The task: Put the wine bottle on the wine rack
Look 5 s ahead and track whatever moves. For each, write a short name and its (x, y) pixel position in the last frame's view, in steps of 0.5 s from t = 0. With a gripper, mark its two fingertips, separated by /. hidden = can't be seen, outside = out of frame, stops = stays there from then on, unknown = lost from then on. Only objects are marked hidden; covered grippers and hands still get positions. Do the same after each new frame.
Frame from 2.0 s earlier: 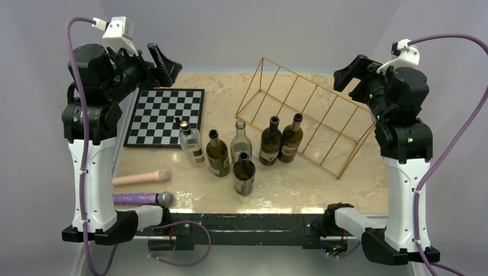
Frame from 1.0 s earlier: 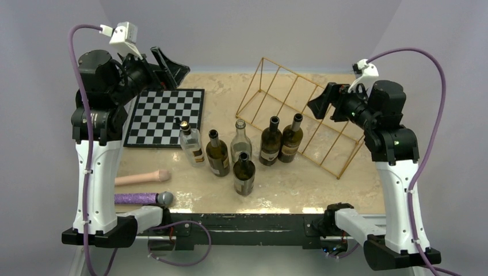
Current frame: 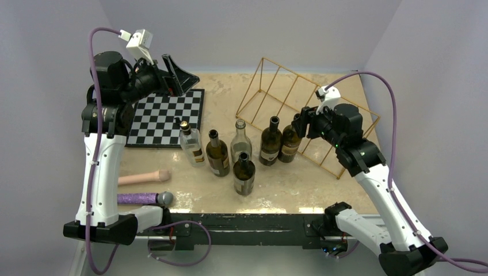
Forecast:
brown wine bottle with tan label and silver neck: (291, 140) (291, 139) (299, 142) (322, 146) (333, 154) (342, 153) (343, 148) (345, 146) stops
robot's left gripper: (179, 76)/(198, 77) (177, 76)/(197, 77) (178, 79)/(197, 80) (180, 78)/(199, 79) (181, 79)/(200, 79) (178, 82)/(198, 82) (177, 83)/(197, 82) (173, 84)/(194, 84) stops
robot's right gripper: (292, 122)/(306, 118) (290, 114)/(297, 113) (297, 113)/(304, 111) (324, 114)/(332, 113) (343, 123)/(351, 125) (354, 121)/(362, 124) (356, 117)/(363, 120) (357, 115)/(365, 118) (360, 114)/(367, 118) (356, 121)/(369, 127) (361, 110)/(383, 121)

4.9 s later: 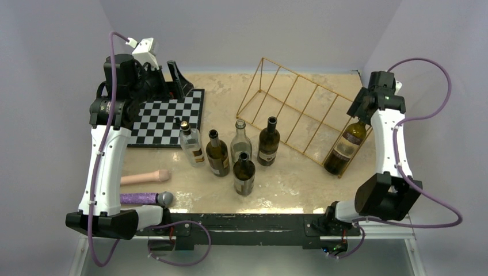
dark wine bottle with grape label: (268, 143) (268, 143) (268, 143) (268, 143) (268, 143) (268, 143) (279, 135) (306, 136) (317, 137) (321, 137) (323, 137)
robot's left gripper: (170, 86)/(192, 85) (181, 82)/(201, 83) (188, 82)/(206, 85) (186, 80)/(205, 81) (186, 80)/(204, 81) stops
robot's right gripper: (356, 117)/(377, 127) (347, 94)/(370, 102) (291, 107)/(309, 98) (270, 126)/(287, 114) (262, 127)/(274, 120) (266, 123)/(273, 120) (273, 120)/(280, 116) (306, 111)/(314, 109) (322, 111)/(330, 112) (328, 110)/(336, 112) (330, 110)/(338, 112)

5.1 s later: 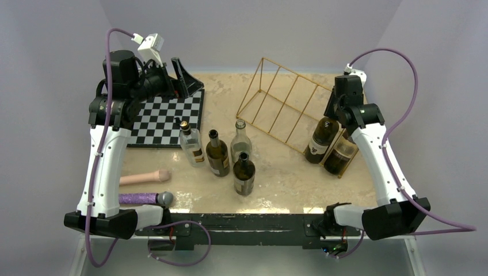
dark green wine bottle with white label: (244, 175) (244, 175) (244, 175) (244, 175) (244, 175) (244, 175) (244, 175) (244, 175) (244, 175) (242, 177) (261, 176)
robot's right gripper: (331, 110)/(339, 112) (335, 106)/(342, 109) (337, 103)/(344, 106) (337, 109)/(346, 113) (336, 108)/(353, 117) (337, 93)/(361, 101) (284, 131)/(299, 115) (258, 157)/(268, 136) (240, 164)/(247, 146) (235, 160)/(237, 153) (248, 160)/(252, 153)

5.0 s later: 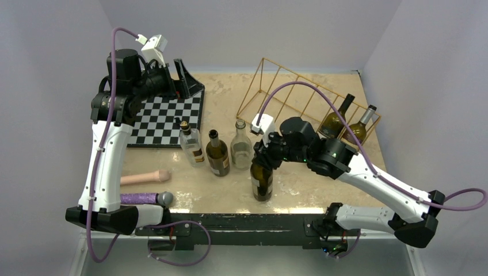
dark green wine bottle with white label: (262, 176) (281, 156) (289, 135) (299, 126) (301, 124) (304, 125) (306, 123) stops
robot's right gripper: (253, 159)/(257, 153) (280, 127)/(288, 124) (295, 103)/(303, 105) (306, 96)/(314, 98) (310, 94)/(318, 96) (311, 95)/(319, 97) (318, 92)/(324, 95) (313, 98)/(324, 103) (317, 87)/(336, 97) (268, 101)/(285, 90) (239, 139)/(249, 119)

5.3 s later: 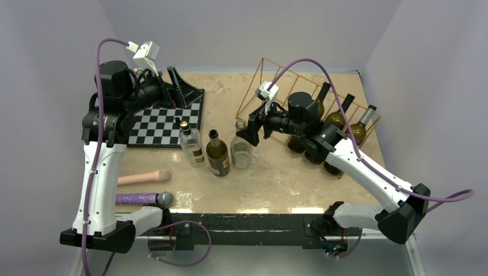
clear glass wine bottle: (241, 147) (241, 147) (240, 149) (246, 150) (262, 138) (277, 125) (281, 121) (280, 117) (282, 117) (284, 116) (286, 115)
robot's right gripper: (237, 133)/(249, 116) (232, 129)/(242, 117) (232, 131)/(238, 125) (236, 127)/(241, 122) (253, 112)/(260, 107) (277, 95)/(285, 93) (282, 89)/(290, 88) (281, 88)/(289, 87) (284, 86)/(291, 86) (290, 84)/(298, 85) (293, 84)/(301, 85)

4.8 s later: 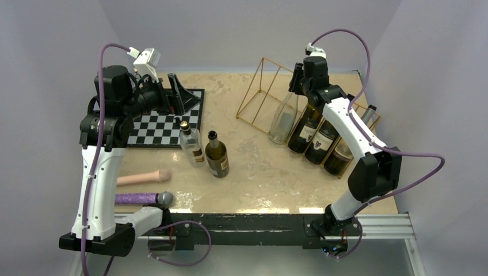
olive wine bottle with brown label: (217, 156) (217, 156) (217, 156) (217, 156) (217, 156) (217, 156) (217, 156) (217, 155) (223, 149) (243, 122) (262, 110)
robot's left gripper: (181, 97)/(200, 99) (181, 98)/(200, 101) (181, 99)/(200, 102) (181, 99)/(200, 102) (184, 99)/(202, 102) (176, 97)/(196, 97) (173, 101)/(193, 98) (171, 105)/(192, 101) stops
robot's right gripper: (292, 84)/(300, 85) (295, 85)/(302, 87) (295, 91)/(305, 94) (294, 90)/(315, 96) (263, 93)/(280, 85) (221, 143)/(231, 122) (210, 143)/(221, 126) (210, 139)/(213, 135) (215, 134)/(219, 129) (241, 100)/(246, 96) (265, 80)/(271, 79)

